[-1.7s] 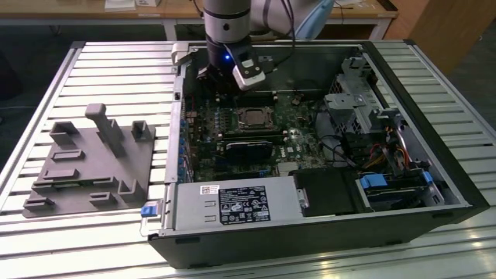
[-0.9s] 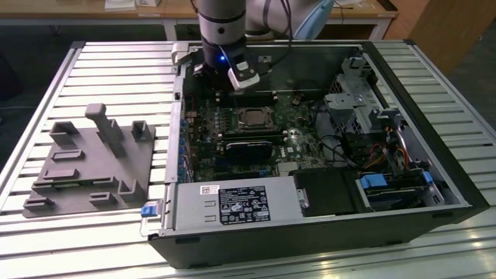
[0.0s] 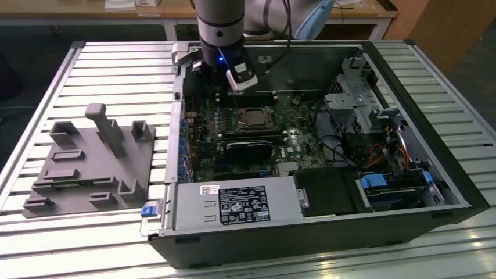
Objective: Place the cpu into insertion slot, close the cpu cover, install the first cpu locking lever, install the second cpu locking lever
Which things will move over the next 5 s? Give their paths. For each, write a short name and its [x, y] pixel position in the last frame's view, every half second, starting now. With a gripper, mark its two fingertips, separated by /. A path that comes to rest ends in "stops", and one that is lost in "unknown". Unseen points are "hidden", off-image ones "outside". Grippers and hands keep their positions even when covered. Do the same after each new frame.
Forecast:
first metal cpu locking lever: [236, 96] [239, 98] [243, 99] [247, 101] [250, 102] stops
gripper: [226, 98]/[226, 98] [229, 98]/[229, 98] [235, 98]/[235, 98] [244, 98]/[244, 98] [246, 98]/[246, 98] [248, 98]/[247, 98] [250, 99]/[250, 99] [253, 100]/[253, 100] stops

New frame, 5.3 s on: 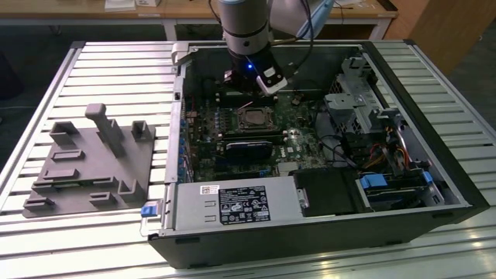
second metal cpu locking lever: [265, 115] [265, 115] [265, 115] [264, 115] [260, 118] [256, 120] stops

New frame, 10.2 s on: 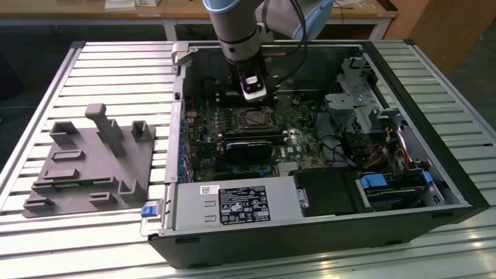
gripper: [258, 108]/[257, 108] [258, 105]/[258, 105] [258, 102]/[258, 102] [258, 102]/[258, 102] [254, 104]/[254, 104] [254, 107]/[254, 107] [255, 111]/[255, 111] [255, 114]/[255, 114] stops

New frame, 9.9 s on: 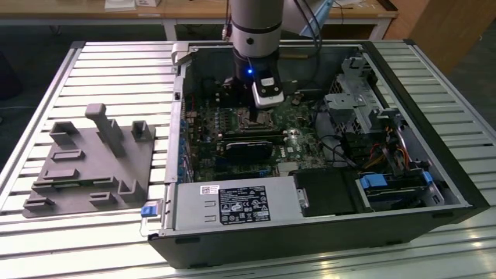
gripper: [254, 122]/[254, 122] [254, 123]/[254, 123] [254, 123]/[254, 123] [254, 124]/[254, 124] [252, 126]/[252, 126] [250, 126]/[250, 126] [249, 128]/[248, 128] [248, 131]/[248, 131] stops

